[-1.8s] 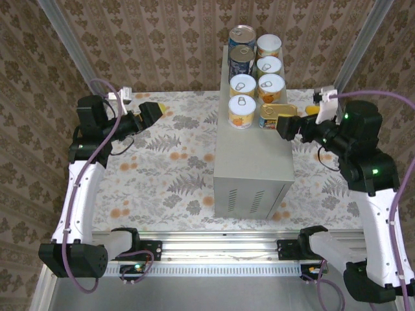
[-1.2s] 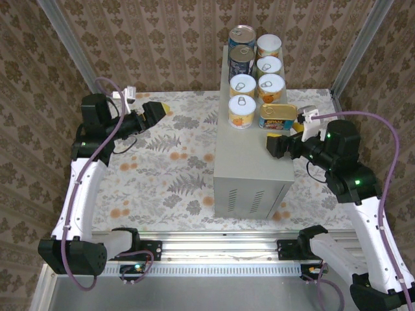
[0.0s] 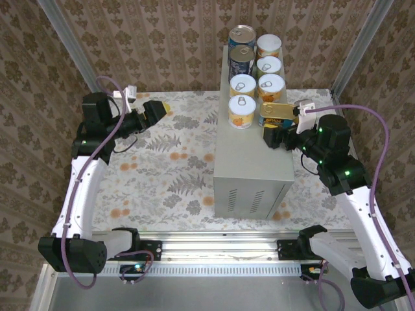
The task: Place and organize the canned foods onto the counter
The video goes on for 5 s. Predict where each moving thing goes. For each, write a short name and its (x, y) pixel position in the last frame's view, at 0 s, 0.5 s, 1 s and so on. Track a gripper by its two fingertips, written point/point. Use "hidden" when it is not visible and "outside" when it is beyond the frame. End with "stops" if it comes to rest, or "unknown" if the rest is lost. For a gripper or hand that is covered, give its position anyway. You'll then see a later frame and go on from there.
robot's right gripper: (267, 125)/(291, 117) (267, 124)/(292, 116) (276, 130)/(303, 123) (284, 128)/(313, 123) (283, 125)/(312, 121) (286, 124)/(315, 121) (303, 128)/(333, 129) (302, 116)/(330, 119) (298, 110)/(324, 112) (297, 110)/(323, 111) (301, 108)/(328, 111)

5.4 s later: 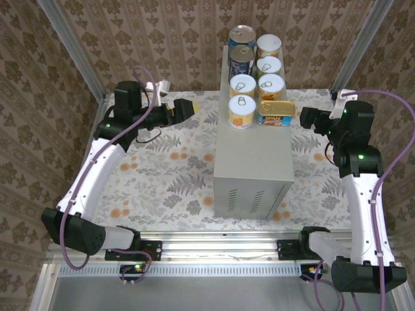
robot's left gripper: (184, 114)/(197, 109) (202, 119)/(216, 117) (207, 121)/(221, 119) (209, 121)/(223, 119) (210, 120)/(225, 118) (211, 120)/(225, 117) (212, 119)/(227, 117) (212, 119)/(227, 117) (214, 119)/(228, 117) (213, 119)/(228, 117) (186, 111)/(202, 109)
robot's right gripper: (309, 109)/(338, 113) (318, 110)/(349, 115) (318, 111)/(349, 115) (317, 112)/(348, 116) (316, 113)/(348, 116) (316, 114)/(347, 117) (315, 115)/(347, 119) (314, 116)/(345, 119) (312, 117)/(343, 119) (311, 118)/(341, 119) (302, 121)/(331, 117)

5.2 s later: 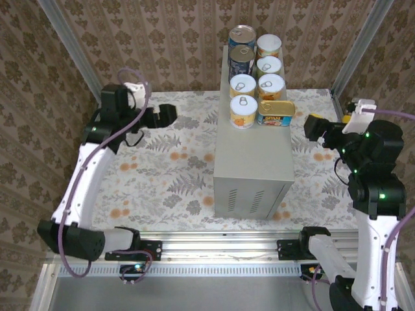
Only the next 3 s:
robot's left gripper: (155, 111)/(176, 111) (118, 145)/(142, 143) (119, 150)/(142, 147) (123, 150)/(146, 149) stops
robot's right gripper: (313, 114)/(343, 117) (320, 129)/(347, 140) (299, 146)/(321, 154) (287, 141)/(309, 146) (277, 143)/(299, 143) stops

